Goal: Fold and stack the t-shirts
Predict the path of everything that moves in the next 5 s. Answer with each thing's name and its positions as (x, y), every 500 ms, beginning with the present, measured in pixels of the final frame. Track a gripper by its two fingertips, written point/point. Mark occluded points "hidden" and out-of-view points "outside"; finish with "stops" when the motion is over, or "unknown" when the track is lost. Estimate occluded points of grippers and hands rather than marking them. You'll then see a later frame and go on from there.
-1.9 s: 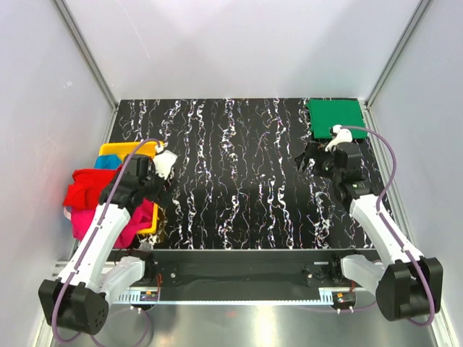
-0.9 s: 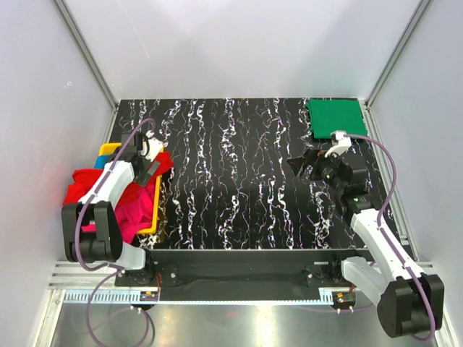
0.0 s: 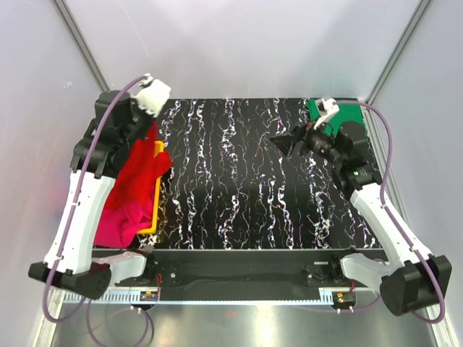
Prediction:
red t-shirt: (134, 170) (196, 169) (196, 179) (195, 181) (197, 181) (203, 172) (221, 147) (273, 164) (243, 138) (266, 101) (291, 105)
left gripper: (150, 126)/(153, 123) (214, 137)/(218, 134) (212, 156)/(227, 140) (204, 176)/(222, 156) (198, 184)/(208, 172) (185, 168)/(188, 165) (149, 130)/(152, 126) (167, 140)/(170, 136) (182, 97)/(184, 93) (183, 98)/(186, 94) (208, 123)/(210, 120)
right gripper: (271, 140)/(288, 157) (267, 137)/(283, 153) (255, 153)/(269, 159) (243, 160)/(258, 164) (242, 165)/(254, 168) (251, 162)/(259, 165) (285, 134)/(288, 137) (327, 107)/(330, 110) (300, 53)/(301, 57) (323, 39)/(324, 43) (334, 20)/(336, 25)

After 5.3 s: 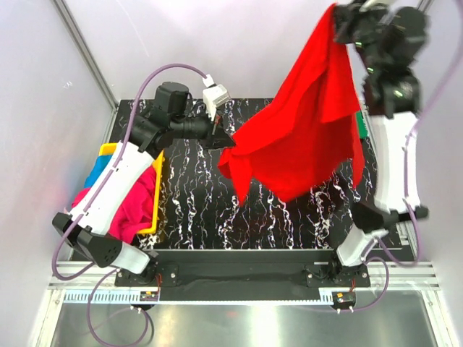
red t-shirt: (304, 127) (271, 158) (254, 170) (253, 171) (252, 171) (253, 169) (254, 163) (253, 154) (252, 153) (252, 154) (247, 164)
left gripper: (232, 146)/(234, 143) (212, 157)/(214, 155) (195, 166)/(200, 165) (198, 173)/(211, 162) (209, 171)/(218, 158) (197, 158)/(200, 155) (178, 146)/(181, 143) (172, 143)/(174, 141) (171, 148)/(174, 146) stops
right gripper: (333, 7)/(335, 12) (288, 67)/(291, 79) (287, 120)/(296, 136) (310, 168)/(323, 174) (316, 171)/(322, 174) (323, 151)/(326, 154) (320, 127)/(327, 132) (304, 112)/(318, 121) (304, 148)/(320, 158) (308, 162)/(318, 168) (314, 158)/(318, 162)

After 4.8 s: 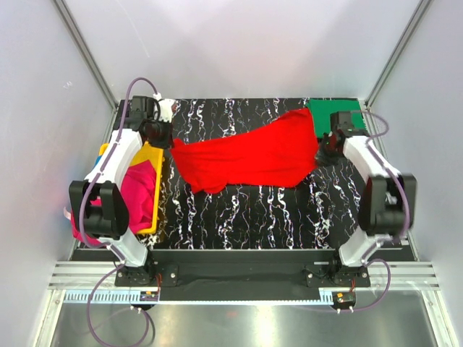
red t-shirt: (250, 155) (244, 169) (242, 169) (241, 169) (241, 169) (240, 166) (235, 155) (224, 96) (224, 104) (235, 149) (235, 161)
left gripper: (170, 148)/(173, 146) (169, 145)/(172, 143) (169, 145)/(172, 142) (169, 145)/(172, 142) (169, 145)/(172, 142) (163, 147)/(166, 144) (150, 139)/(153, 136) (136, 62)/(138, 59) (142, 85)/(144, 82) (160, 159)/(163, 153) (167, 153)/(174, 136)
right gripper: (315, 158)/(318, 161) (301, 154)/(308, 159) (276, 148)/(290, 154) (293, 163)/(305, 166) (290, 165)/(298, 167) (308, 165)/(312, 167) (327, 149)/(329, 152) (332, 39)/(334, 43) (335, 74)/(337, 77) (325, 155)/(327, 158) (322, 175)/(324, 178)

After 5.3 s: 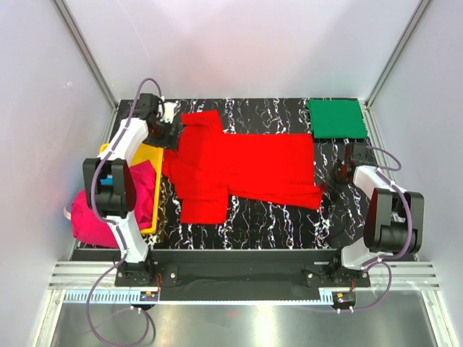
red t-shirt: (235, 168) (235, 168) (235, 168) (235, 168) (236, 172) (235, 178) (235, 172) (235, 165) stops
left gripper: (171, 150)/(179, 127) (178, 185)/(194, 169) (181, 226)/(207, 218) (181, 214)/(185, 212) (168, 204)/(171, 201) (167, 216)/(171, 214) (174, 183)/(178, 180) (184, 155)/(188, 152) (194, 142)/(197, 140) (193, 151)/(208, 142) (186, 180)/(208, 164)
right gripper: (320, 185)/(323, 188) (320, 185)/(323, 188) (320, 184)/(323, 187) (319, 190)/(322, 193) (319, 202)/(321, 205) (319, 204)/(321, 207) (318, 187)/(320, 190) (318, 174)/(320, 177) (318, 170)/(320, 173) (318, 162)/(328, 172) (318, 171)/(331, 184)

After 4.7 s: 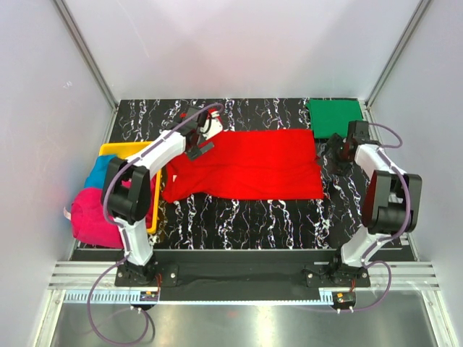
red t-shirt: (236, 162) (236, 162) (236, 162) (239, 164) (241, 168) (241, 174) stops
left gripper: (191, 159)/(213, 145) (182, 194)/(205, 177) (182, 206)/(204, 188) (179, 203)/(189, 196) (168, 200)/(172, 198) (167, 208)/(182, 195) (179, 185)/(197, 163) (185, 159)/(197, 137) (169, 159)/(177, 144) (165, 166)/(176, 166) (164, 171)/(168, 171)
right gripper: (318, 158)/(333, 172) (318, 180)/(330, 192) (316, 190)/(322, 197) (319, 193)/(323, 196) (323, 197)/(326, 199) (322, 196)/(332, 208) (307, 172)/(319, 183) (254, 156)/(264, 165) (192, 162)/(204, 178) (185, 167)/(200, 185) (192, 166)/(204, 180)

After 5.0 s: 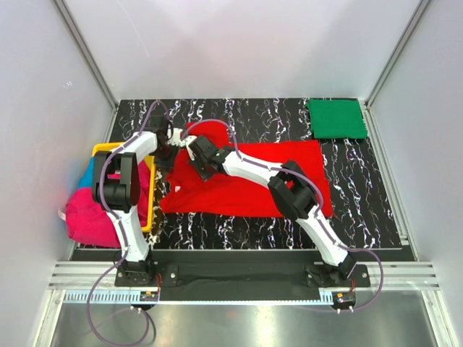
left gripper: (164, 171)/(168, 171) (164, 171)/(167, 171) (164, 169)/(168, 168) (167, 154)/(177, 148) (177, 132)/(188, 124) (185, 129)/(196, 123) (188, 133)/(199, 130) (189, 134)/(194, 133) (188, 133)/(192, 132) (195, 136)/(206, 127) (201, 139)/(217, 123)
right gripper: (192, 166)/(205, 179) (212, 157)/(218, 162) (220, 153)/(223, 156) (217, 137)/(221, 151) (256, 120)/(260, 134) (294, 129)/(304, 138) (315, 140)/(326, 148) (315, 140)/(322, 146) (315, 145)/(318, 147) stops

